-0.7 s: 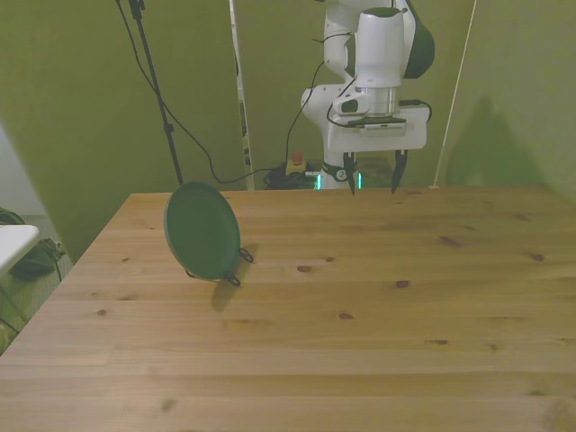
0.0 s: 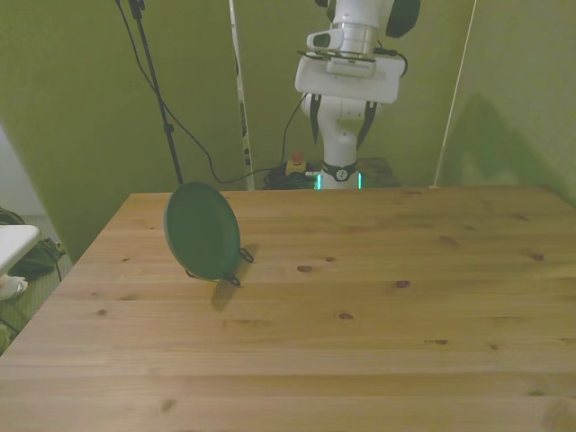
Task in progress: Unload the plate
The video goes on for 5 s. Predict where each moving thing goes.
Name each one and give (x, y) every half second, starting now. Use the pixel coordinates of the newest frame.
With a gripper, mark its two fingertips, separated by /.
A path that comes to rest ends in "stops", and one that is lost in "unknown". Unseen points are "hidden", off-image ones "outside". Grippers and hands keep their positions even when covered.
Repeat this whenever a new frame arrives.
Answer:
green plate: (203, 231) (203, 231) (203, 231) (203, 231) (203, 231) (203, 231) (203, 231) (203, 231) (204, 230) (208, 226) (211, 220)
black wire plate stand: (212, 249) (212, 249) (212, 249) (212, 249) (212, 249) (212, 249) (212, 249) (212, 249) (217, 250) (224, 251) (220, 254)
gripper: (321, 145)/(359, 150) (249, 115)/(285, 124) (201, 130)/(236, 141) (192, 142)/(228, 154) (157, 164)/(191, 179) (154, 179)/(188, 195) (155, 184)/(190, 200) (167, 192)/(195, 204) (178, 197)/(188, 201) (180, 192)/(180, 192) (181, 183)/(181, 183)

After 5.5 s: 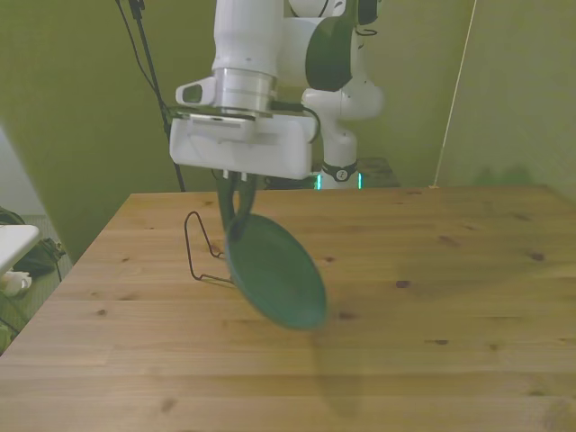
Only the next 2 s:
green plate: (275, 271) (292, 294) (308, 317) (316, 328) (318, 330)
gripper: (237, 236)/(237, 236) (269, 288)/(269, 288) (269, 302)/(269, 302) (268, 305)/(268, 305) (265, 303)/(272, 303)

